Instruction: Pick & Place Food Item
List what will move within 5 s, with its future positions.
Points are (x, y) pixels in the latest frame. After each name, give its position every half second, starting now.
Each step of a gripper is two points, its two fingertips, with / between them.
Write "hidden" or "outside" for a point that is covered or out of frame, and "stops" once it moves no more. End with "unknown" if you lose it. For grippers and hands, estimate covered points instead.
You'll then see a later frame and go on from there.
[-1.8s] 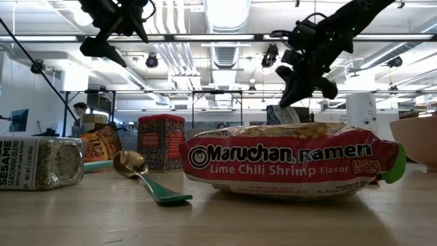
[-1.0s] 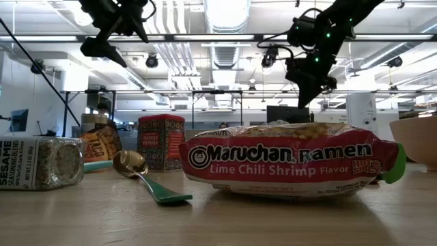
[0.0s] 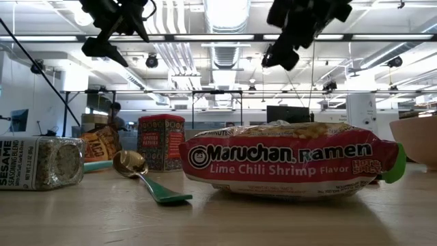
robot's left gripper: (127, 66)/(147, 42) (127, 66)/(147, 42) (127, 66)/(146, 42) (118, 69)/(137, 45) (118, 69)/(137, 46) (119, 70)/(138, 47) (110, 72)/(128, 50) (110, 72)/(127, 50) (108, 72)/(126, 51) (104, 73)/(122, 52) (104, 73)/(122, 52)
robot's right gripper: (272, 50)/(266, 64) (267, 45)/(273, 64) (245, 72)/(257, 88) (232, 102)/(249, 112) (231, 124)/(248, 130) (216, 129)/(226, 132) (248, 139)/(258, 142) (322, 119)/(351, 122) (339, 151)/(379, 153) (352, 175)/(382, 177) (365, 180)/(366, 180)

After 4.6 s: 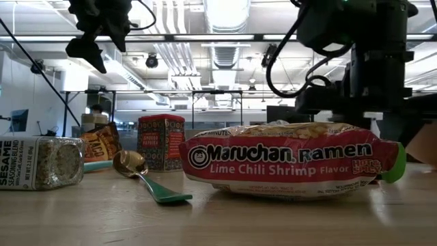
silver spoon: hidden hidden hidden (281, 108) (251, 106) (220, 103) (210, 125) hidden hidden hidden hidden
robot's right gripper: (359, 177)/(378, 178) (352, 175)/(353, 175) (309, 136)/(310, 136) (269, 97)/(270, 97) (243, 80)/(243, 80) (217, 98)/(217, 98) (211, 124)/(211, 124) (218, 137)/(218, 136) (217, 140)/(217, 140) (220, 145)/(220, 145) (220, 146)/(220, 146)

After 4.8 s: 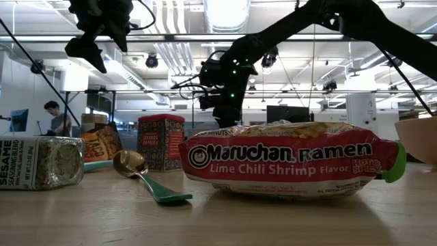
robot's left gripper: (104, 73)/(124, 52) (104, 73)/(124, 52) (104, 73)/(124, 52) (104, 73)/(124, 52) (104, 73)/(124, 52) (104, 73)/(124, 52) (104, 73)/(124, 52) (130, 77)/(151, 56) (114, 103)/(131, 87) (102, 99)/(110, 87) (77, 130)/(91, 119)
robot's right gripper: (220, 146)/(220, 146) (223, 150)/(223, 150) (223, 150)/(223, 150) (219, 147)/(221, 147) (219, 141)/(222, 141) (235, 114)/(239, 116) (256, 52)/(262, 62) (310, 69)/(318, 77) stops

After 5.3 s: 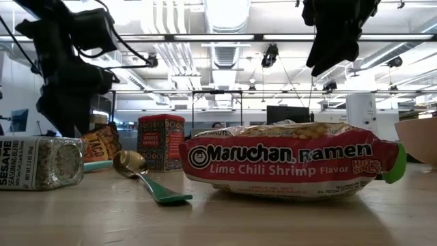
orange taco seasoning packet: (101, 145) (101, 145) (101, 145) (101, 145) (101, 145) (101, 145) (101, 145) (101, 145) (102, 145) (118, 117) (139, 82)
robot's left gripper: (73, 142)/(86, 134) (76, 154)/(89, 145) (78, 154)/(91, 146) (93, 140)/(101, 131) (105, 122)/(114, 112) (103, 142)/(107, 137) (106, 143)/(104, 137) (108, 146)/(105, 139) (109, 144)/(108, 143) (112, 129)/(112, 129) (152, 62)/(152, 62)
robot's right gripper: (308, 68)/(313, 77) (306, 66)/(311, 75) (306, 66)/(310, 75) (306, 66)/(310, 75) (306, 66)/(310, 75) (308, 64)/(312, 75) (308, 64)/(311, 75) (308, 64)/(311, 75) (308, 64)/(311, 75) (305, 62)/(309, 73) (261, 13)/(265, 30)

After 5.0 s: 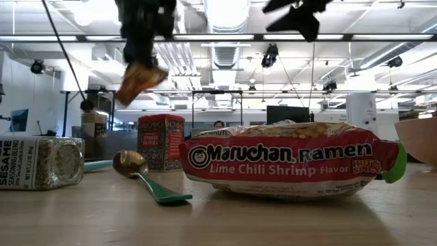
orange taco seasoning packet: (139, 82) (190, 10) (201, 9) (204, 5) (206, 5) (206, 5) (207, 10) (208, 15) (210, 19) (212, 23) (212, 25)
robot's left gripper: (152, 62)/(152, 62) outside outside outside outside outside outside (195, 15)/outside (197, 17)/outside (199, 22)/(199, 3) (202, 12)/(202, 11)
robot's right gripper: (261, 13)/(265, 30) outside/(248, 11) outside/(221, 10) outside/(200, 8) outside/(198, 2) outside (200, 6)/(200, 8) (202, 12)/(202, 14) (204, 17)/(205, 19) (205, 22)/(206, 23) (205, 22)/(206, 23)

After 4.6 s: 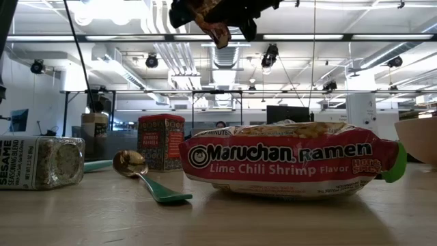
orange taco seasoning packet: (212, 24) (212, 25) (201, 33) (168, 49) (136, 82) (118, 100) (109, 108) (100, 117) (97, 124) (97, 129) (97, 131)
robot's left gripper: (200, 20)/(200, 5) (202, 11)/(202, 11) (192, 17)/(192, 17) (162, 38)/(162, 38) (134, 75)/(134, 75) (116, 91)/(116, 91) (103, 98)/(103, 98) (100, 102)/(100, 102) (93, 110)/(93, 110) (93, 112)/(93, 112) (92, 115)/(92, 115)
robot's right gripper: (205, 22)/(206, 23) (205, 22)/(206, 24) (203, 14)/(208, 30) (220, 17)/(229, 35) (238, 28)/(245, 44) (239, 29)/(246, 46) (240, 27)/(246, 44) (243, 27)/(248, 45) stops

